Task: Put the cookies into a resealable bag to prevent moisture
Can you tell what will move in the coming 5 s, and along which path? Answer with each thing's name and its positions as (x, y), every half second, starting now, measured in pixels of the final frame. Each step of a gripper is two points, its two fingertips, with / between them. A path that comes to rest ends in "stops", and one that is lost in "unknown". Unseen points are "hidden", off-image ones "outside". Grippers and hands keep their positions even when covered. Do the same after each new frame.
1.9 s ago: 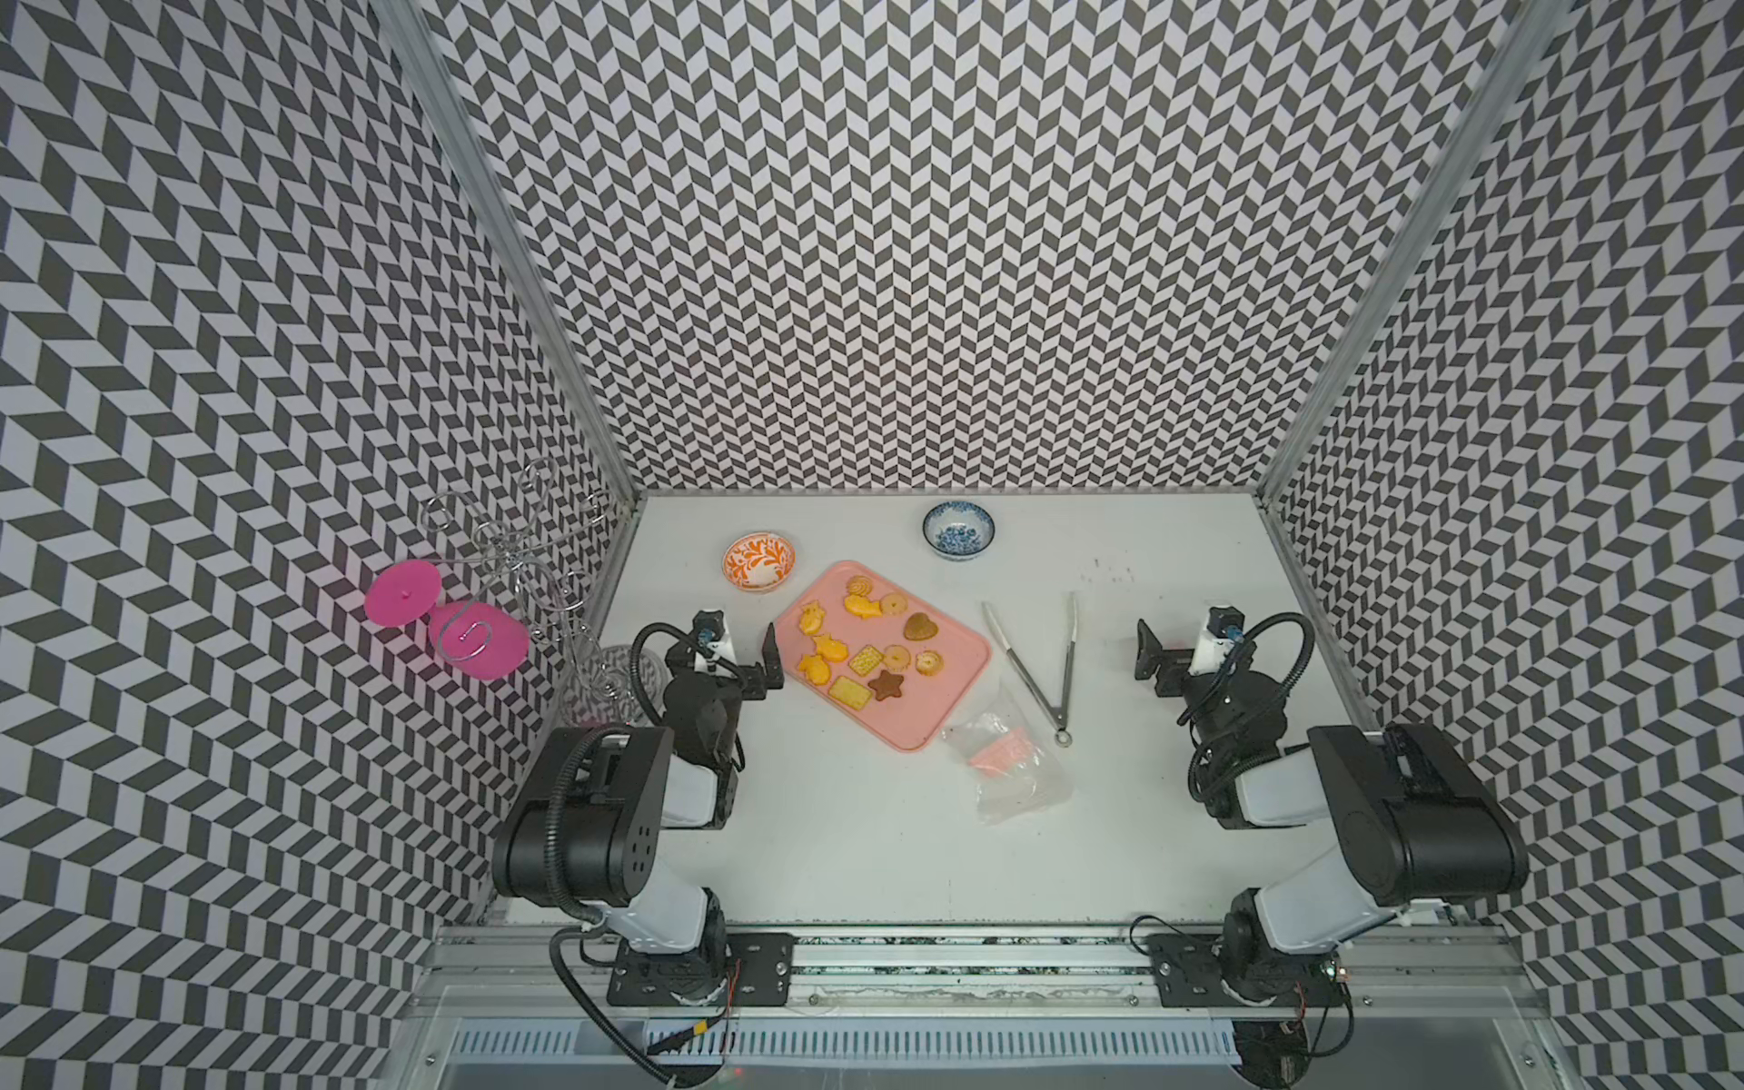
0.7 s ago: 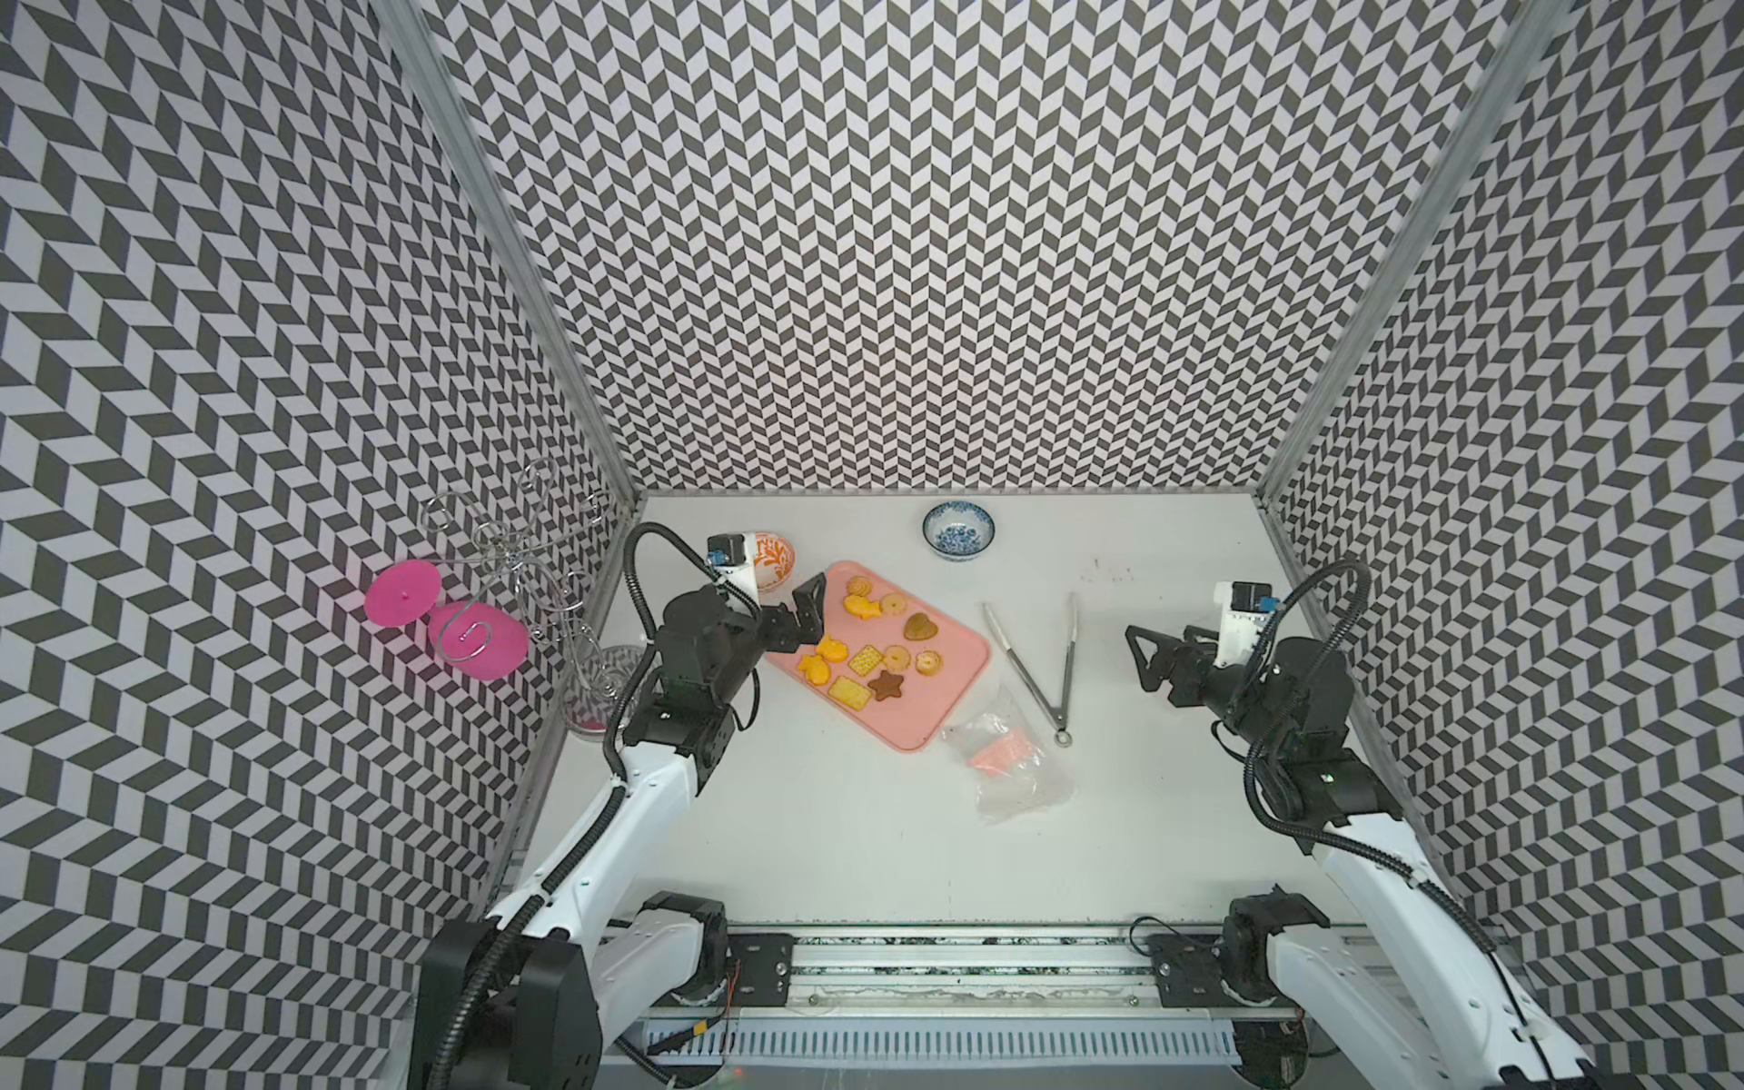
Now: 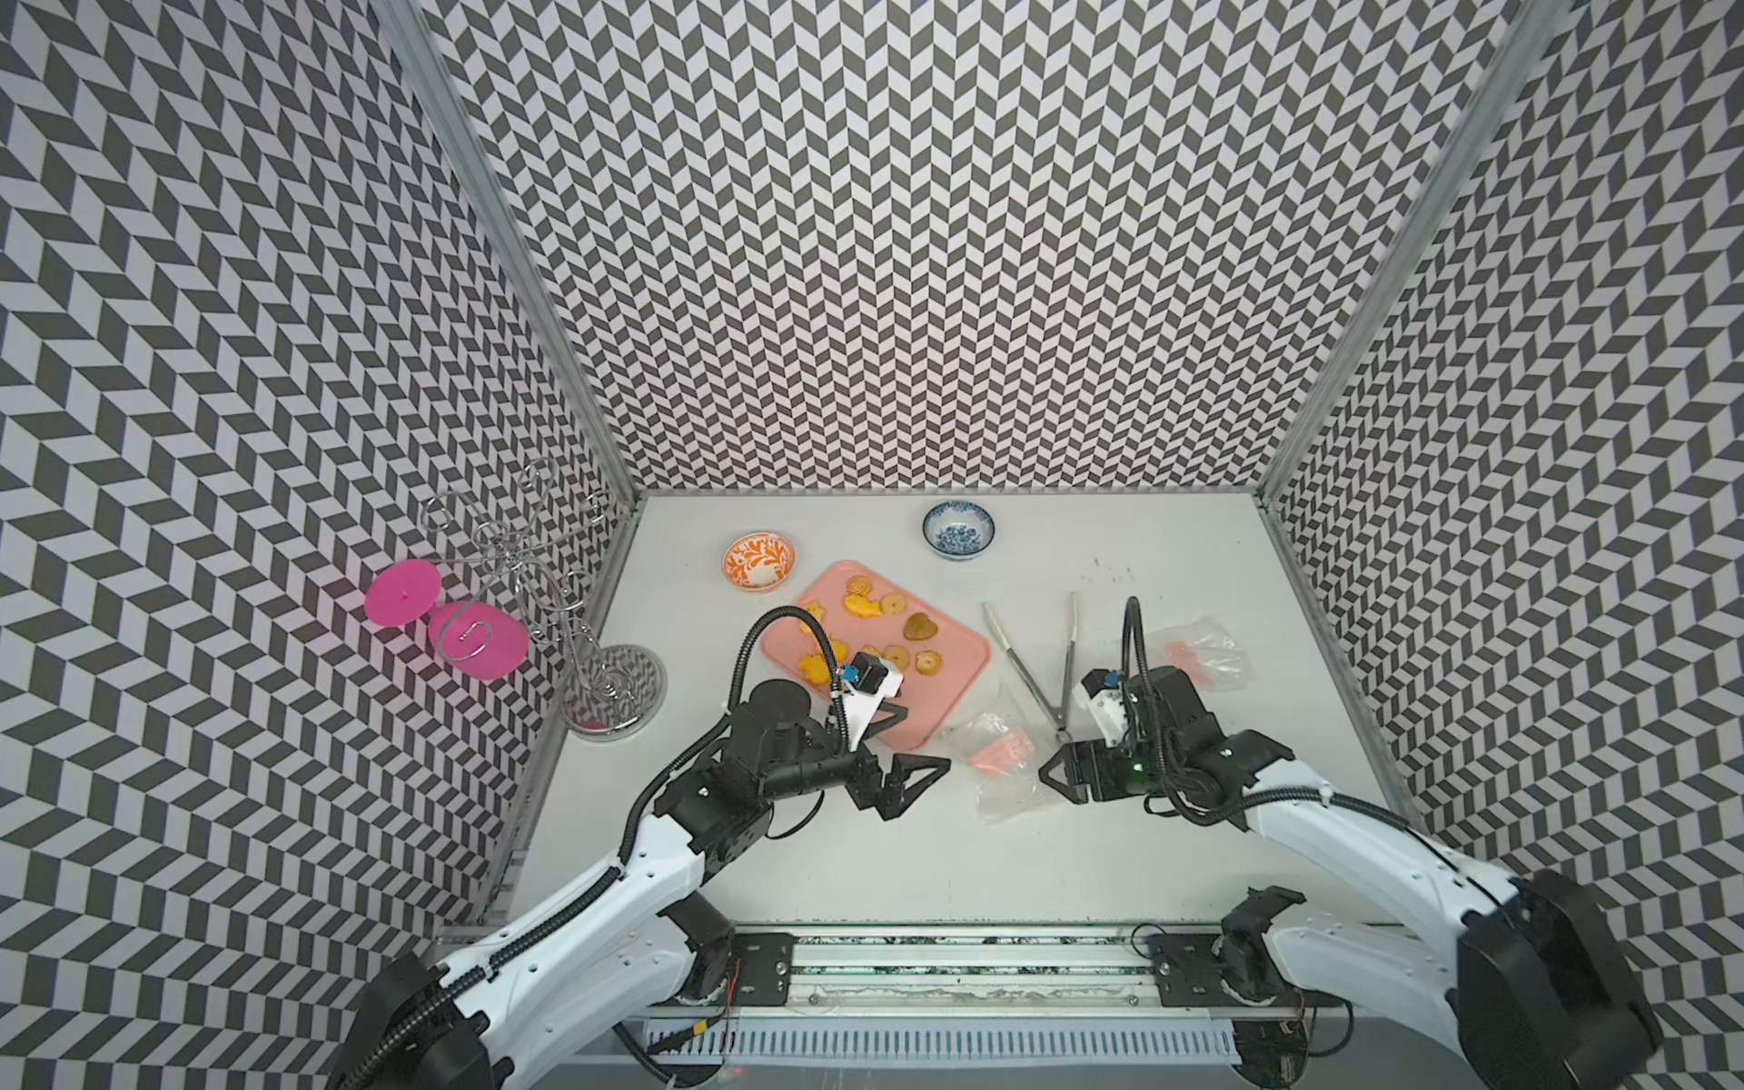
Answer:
clear resealable bag: (1008, 752) (983, 767) (953, 743) (951, 746) (951, 747) (949, 745) (946, 741) (947, 738) (950, 728) (957, 725) (926, 727)
left gripper: (951, 763)/(907, 711) (971, 796)/(930, 737) (998, 819)/(973, 761) (982, 792)/(971, 755) (990, 793)/(977, 758) (981, 786)/(976, 762) (979, 760)/(975, 747) (977, 736)/(974, 728) (980, 727)/(977, 721) (947, 723)/(944, 715) (903, 728)/(902, 718)
right gripper: (1038, 777)/(1052, 752) (1023, 782)/(1029, 773) (1001, 749)/(1004, 741) (990, 757)/(995, 746) (990, 758)/(995, 747) (989, 757)/(992, 747) (989, 745)/(997, 732) (997, 726)/(1013, 708) (989, 729)/(994, 721) (991, 722)/(996, 716) (953, 728)/(959, 722)

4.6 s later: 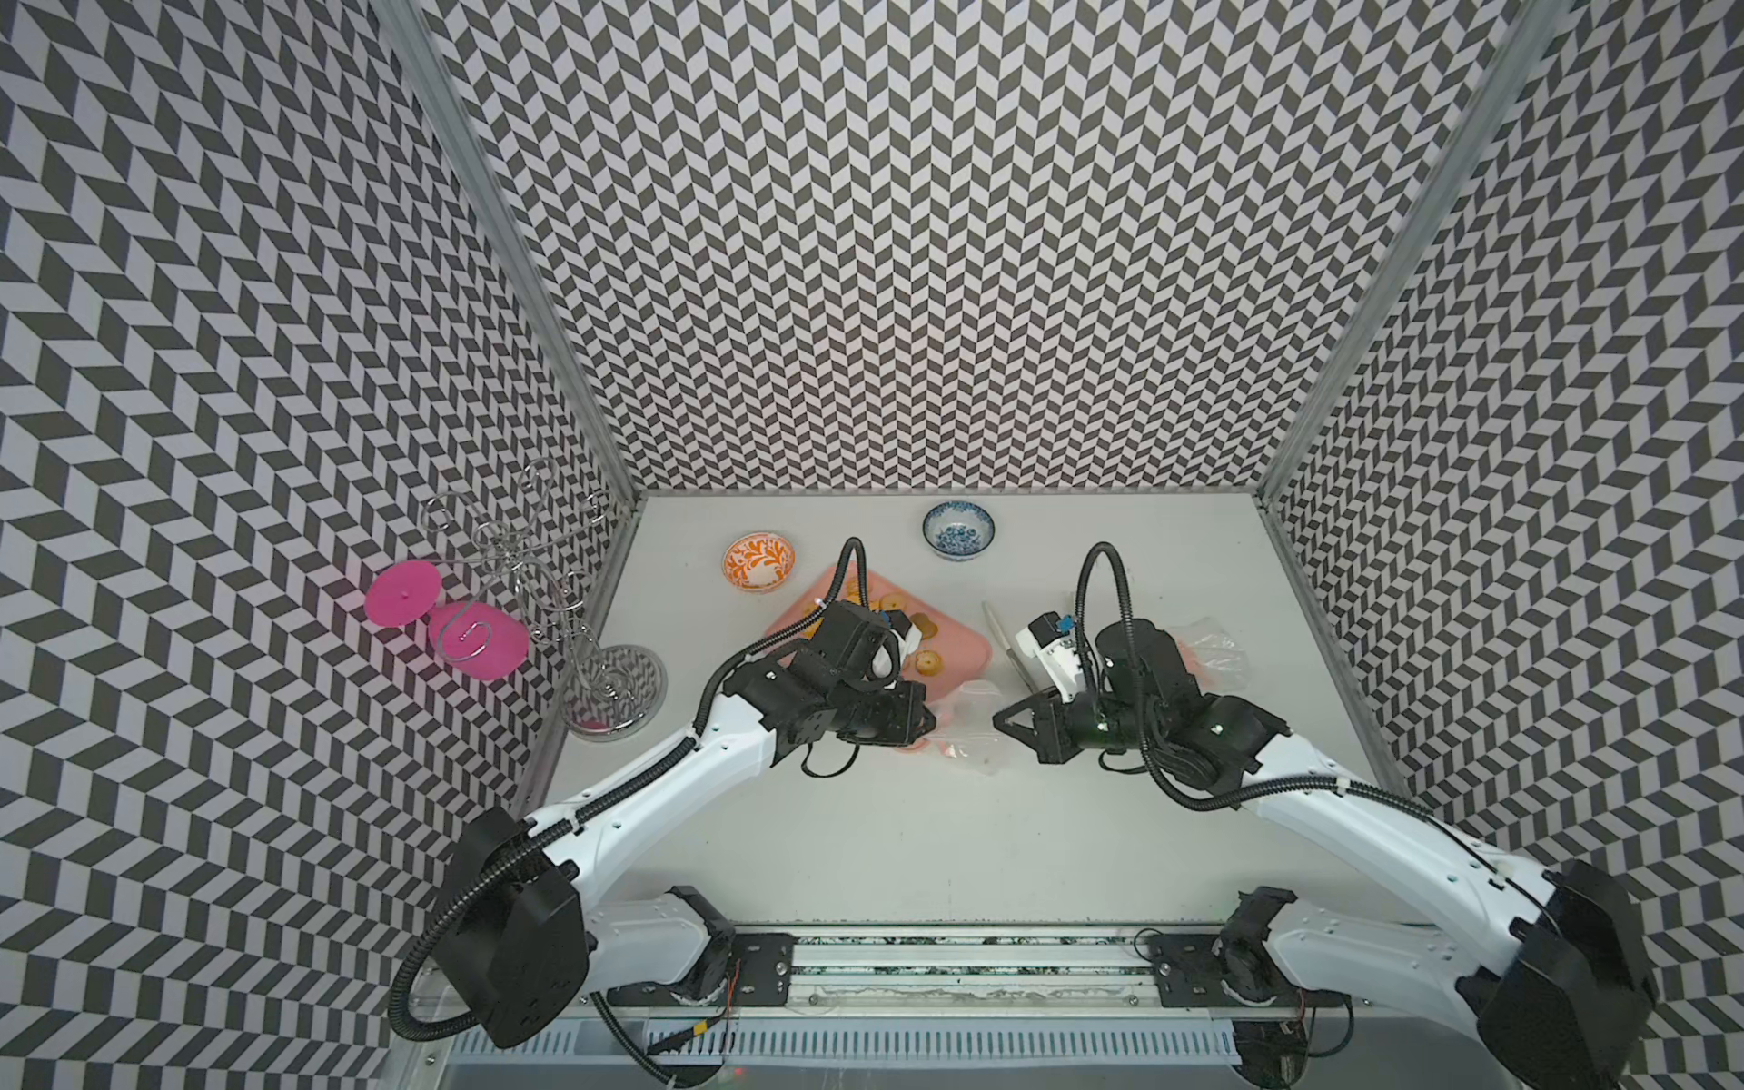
clear resealable bag: (959, 725) (918, 727) (868, 739) (833, 744) (833, 737) stops
metal tongs with white tips: (1044, 670) (1044, 670) (1044, 670) (1044, 670) (1044, 670) (1041, 669) (1047, 666) (1057, 666) (1000, 683) (961, 695) (955, 695)
left gripper: (937, 722)/(935, 714) (894, 730)/(894, 719) (847, 735)/(845, 726) (815, 738)/(812, 729) (818, 734)/(815, 726) (822, 730)/(819, 722) stops
right gripper: (992, 719)/(997, 714) (943, 730)/(949, 724) (896, 727)/(901, 722) (896, 717)/(906, 709) (993, 706)/(1024, 697) (1018, 693)/(1059, 686) (1026, 677)/(1065, 671) (1040, 683)/(1073, 675) (997, 703)/(1015, 682) (963, 716)/(973, 687) (951, 714)/(962, 688)

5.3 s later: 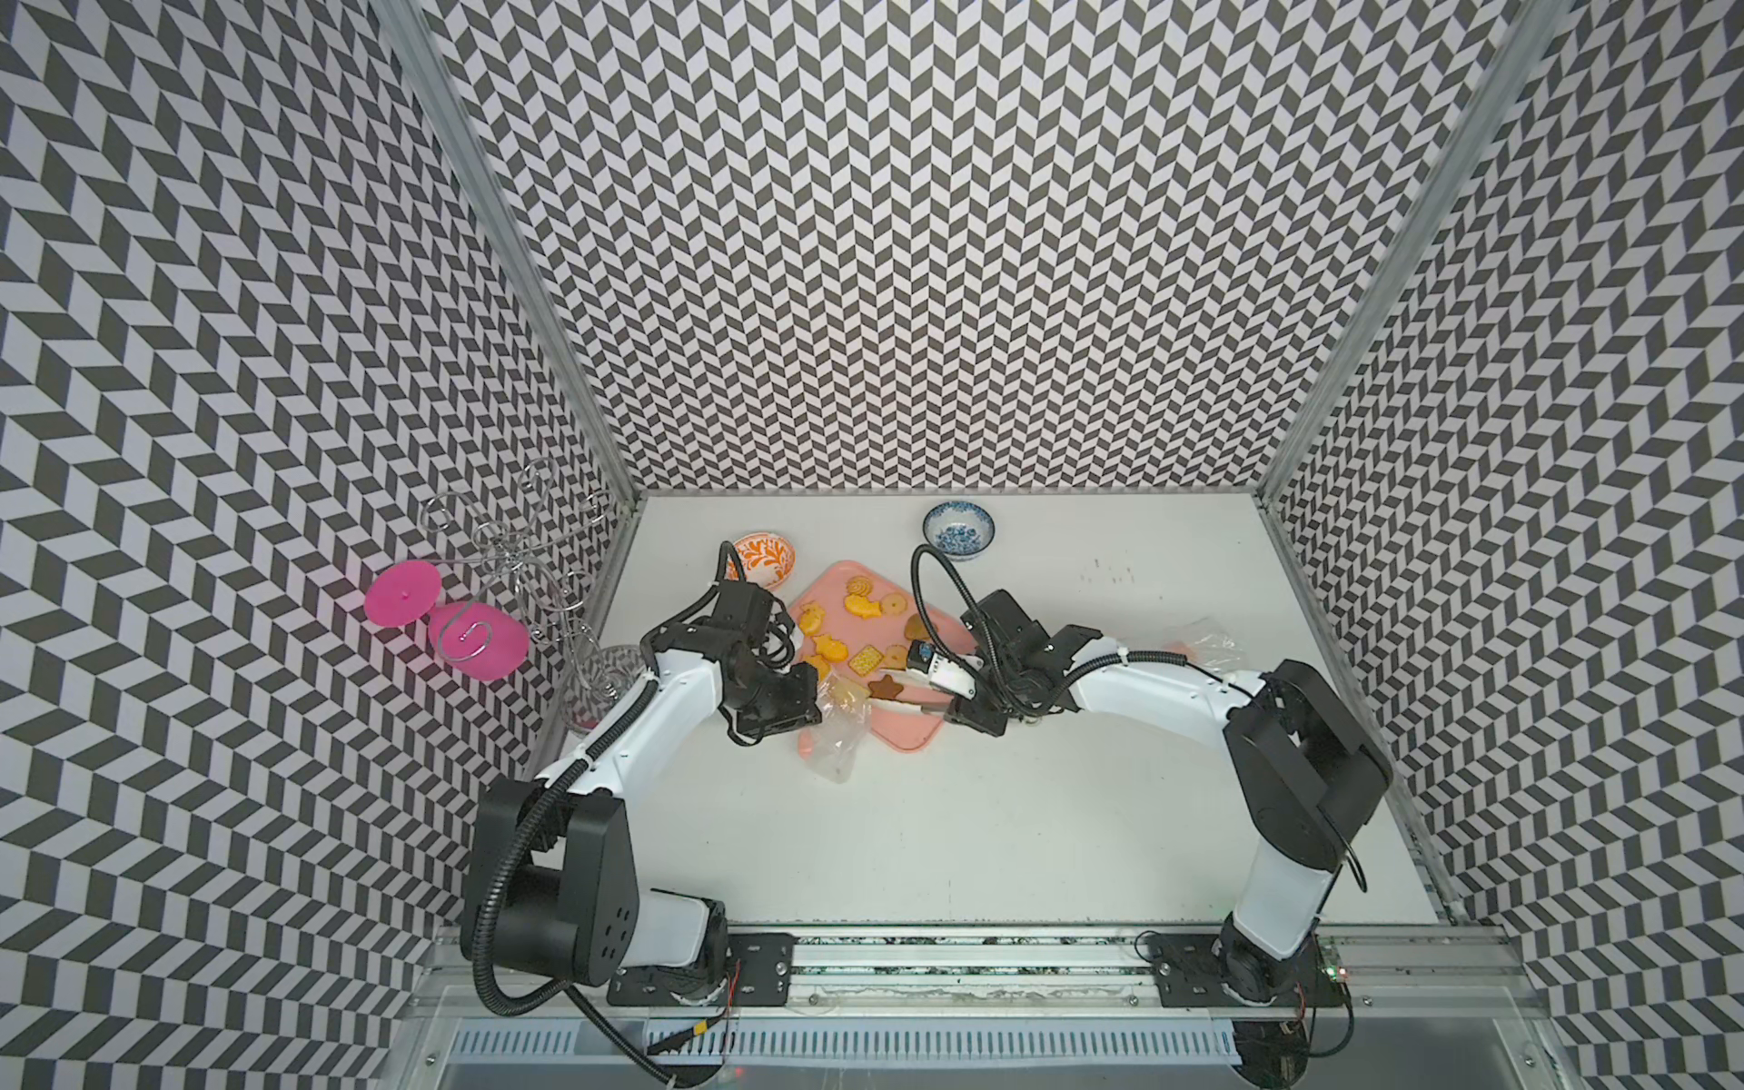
metal tongs with white tips: (948, 695) (962, 684) (915, 720) (913, 721) (921, 708) (960, 680) (962, 673) (958, 672) (957, 671) (922, 712) (903, 724)
brown star cookie: (883, 687) (888, 657) (836, 688) (835, 702) (841, 730) stops
round golden cookie: (897, 657) hidden (897, 657) (897, 657) (897, 657) (897, 657) (897, 657) (895, 650) (892, 641) (850, 679) (831, 714)
right gripper: (943, 714)/(954, 689) (959, 700)/(970, 679) (915, 737)/(928, 712) (908, 742)/(925, 712) (918, 727)/(937, 694) (955, 699)/(972, 669) (955, 690)/(969, 664) (950, 688)/(964, 664) (949, 685)/(962, 663) (920, 729)/(934, 706) (899, 745)/(917, 717)

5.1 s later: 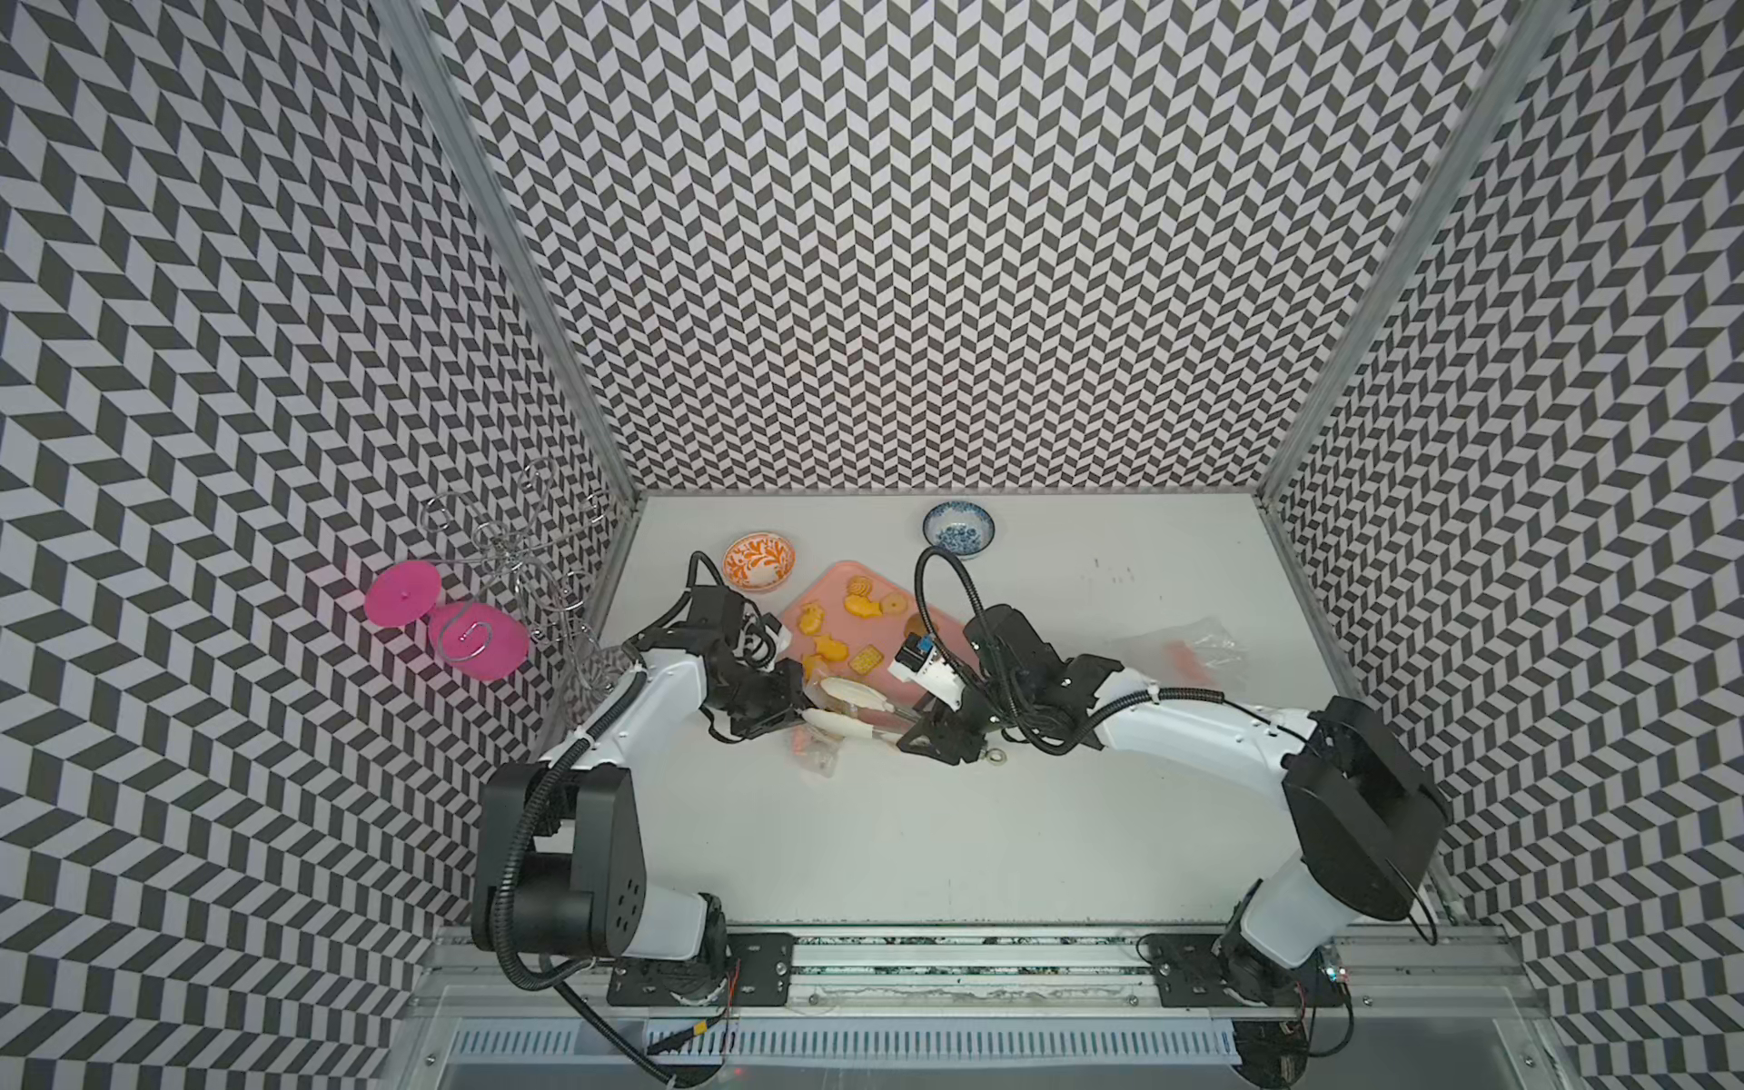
metal tongs with white tips: (902, 722) (943, 683) (946, 667) (936, 670) (935, 674) (924, 689) (906, 712) (911, 702) (956, 682) (995, 679) (993, 681)
rectangular yellow cookie: (867, 659) (867, 659) (867, 659) (868, 658) (871, 655) (856, 668) (828, 690) (826, 706) stops
right gripper: (897, 744)/(916, 714) (934, 702)/(953, 672) (938, 686)/(956, 658) (929, 687)/(945, 662) (925, 687)/(939, 666) (916, 701)/(929, 680) (902, 725)/(916, 702) (907, 718)/(925, 691) (951, 698)/(968, 671) (988, 696)/(1002, 670) (983, 697)/(996, 674)

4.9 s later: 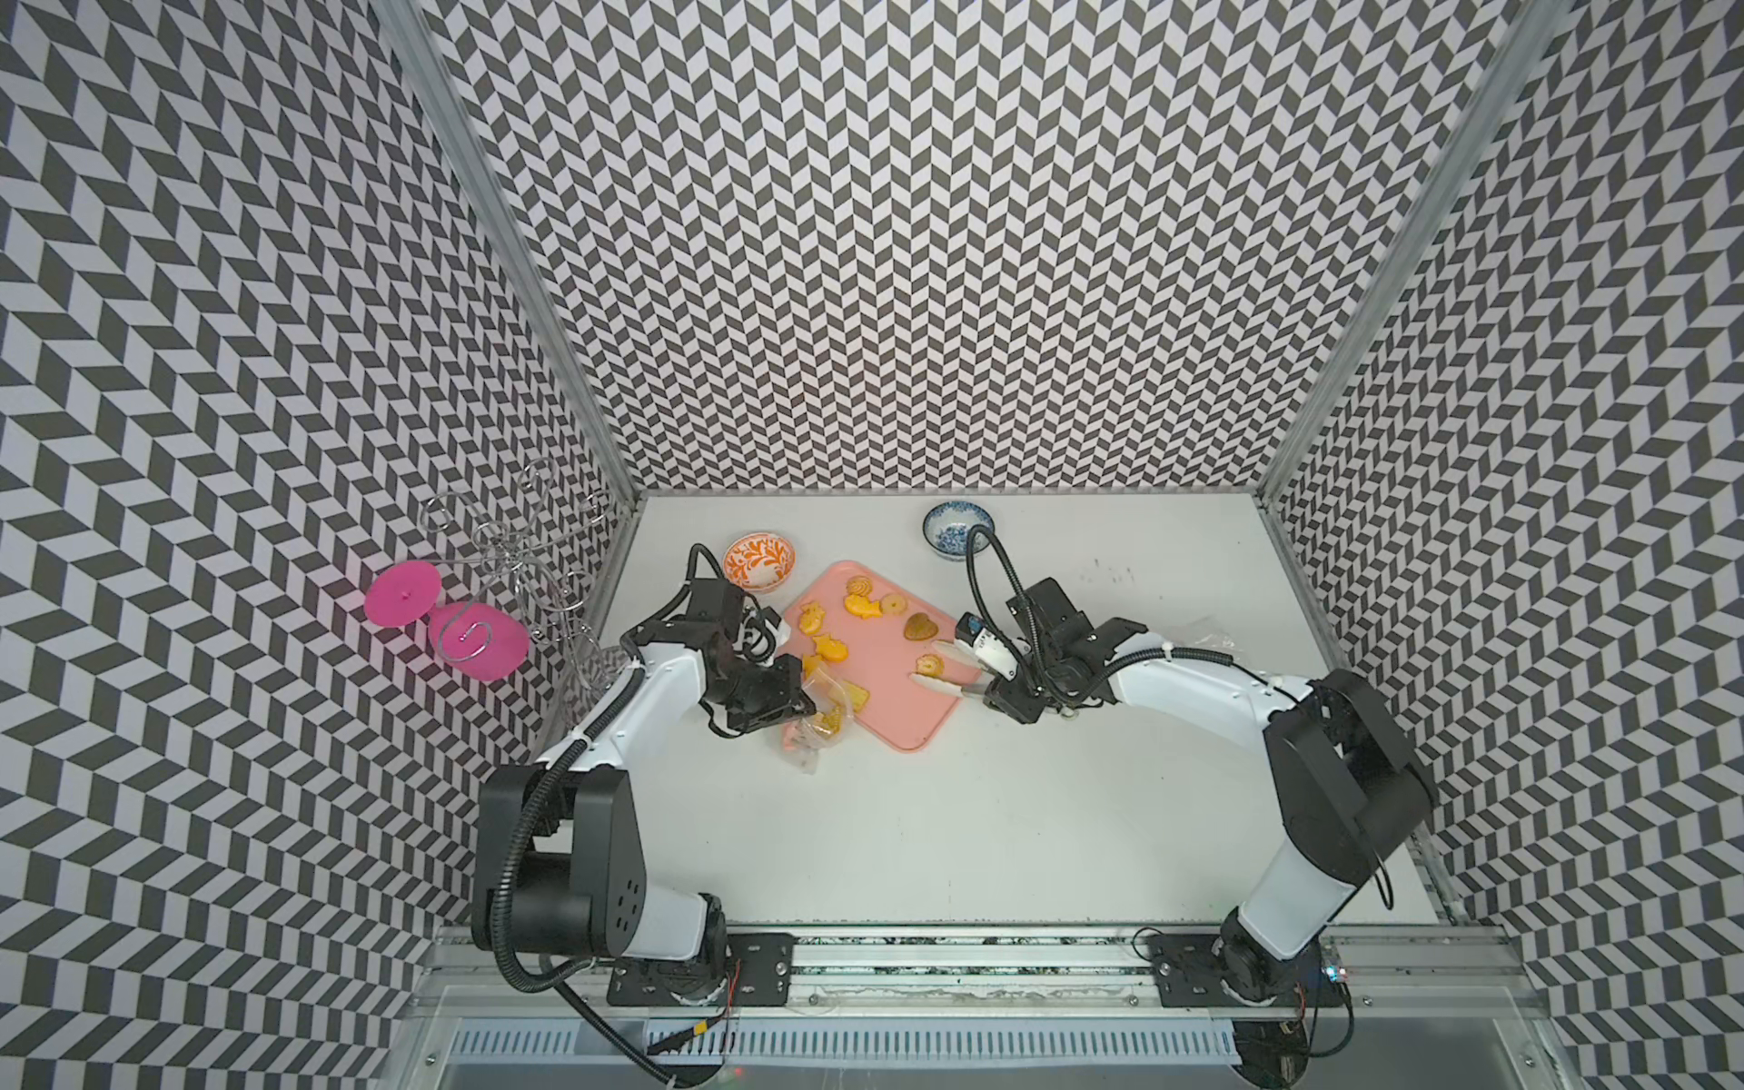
metal tongs with white tips: (992, 681) (995, 681) (969, 675) (940, 694) (912, 713) (974, 658) (978, 651) (973, 649) (942, 678) (909, 710) (898, 713)
round swirl cookie: (929, 665) (935, 659) (900, 651) (865, 680) (831, 709) (828, 716) stops
brown heart cookie: (918, 627) (918, 627) (918, 627) (918, 627) (918, 627) (918, 627) (918, 627) (921, 627) (882, 654) (840, 684) (823, 703)
right gripper: (981, 698)/(995, 673) (989, 695)/(1000, 676) (963, 691)/(976, 668) (935, 710)/(951, 685) (907, 729)/(925, 702) (963, 674)/(980, 650) (967, 665)/(981, 641) (960, 660)/(973, 640) (933, 691)/(947, 670) (904, 725)/(920, 702) (894, 729)/(911, 705)

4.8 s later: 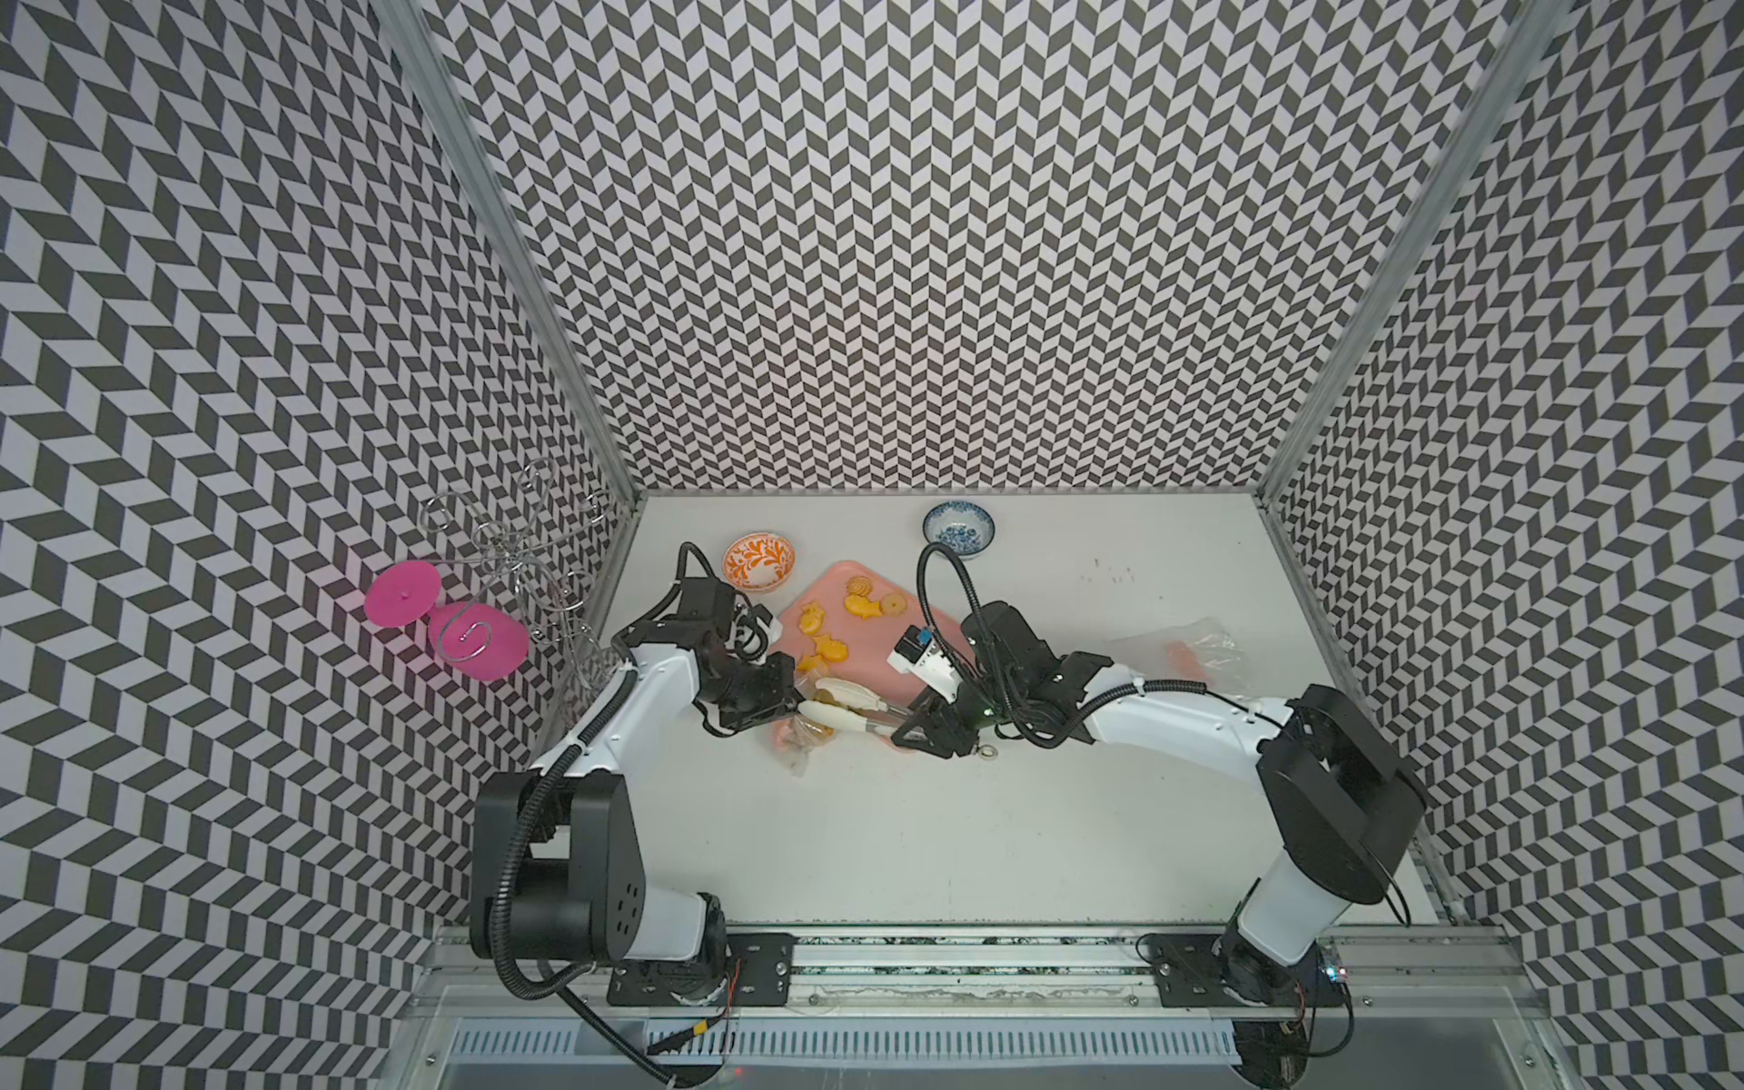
metal tongs with white tips: (894, 722) (907, 695) (965, 665) (937, 687) (916, 698) (921, 695) (924, 695) (917, 688) (916, 689) (918, 696) (901, 713)
rectangular yellow cookie: hidden hidden (853, 692) (850, 692) (847, 689) (850, 679) (856, 676) (851, 678) (852, 681) (840, 673) (817, 698)
right gripper: (891, 738)/(907, 714) (899, 711)/(918, 687) (956, 681)/(973, 654) (939, 702)/(954, 676) (921, 714)/(935, 689) (924, 708)/(937, 687) (924, 708)/(937, 684) (917, 702)/(928, 679) (920, 703)/(929, 683) (921, 712)/(931, 691) (903, 729)/(912, 707)

